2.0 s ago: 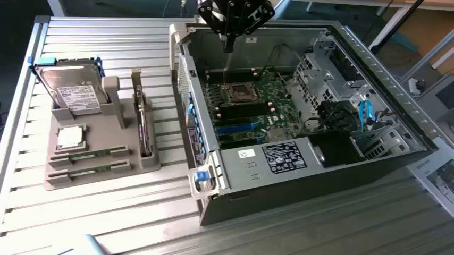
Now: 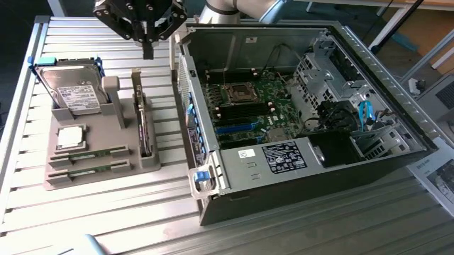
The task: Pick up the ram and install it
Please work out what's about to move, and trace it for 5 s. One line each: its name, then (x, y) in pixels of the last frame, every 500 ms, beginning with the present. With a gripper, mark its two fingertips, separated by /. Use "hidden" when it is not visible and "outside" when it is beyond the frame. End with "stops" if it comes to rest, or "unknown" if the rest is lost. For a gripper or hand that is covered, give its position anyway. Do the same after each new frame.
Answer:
black robot gripper: (146, 59)/(151, 59) (118, 61)/(124, 61) (98, 63)/(103, 63) (87, 64)/(92, 64) (82, 69)/(88, 68) (81, 76)/(87, 76) (80, 86)/(87, 85) (79, 102)/(86, 101) (78, 110)/(85, 108) stops

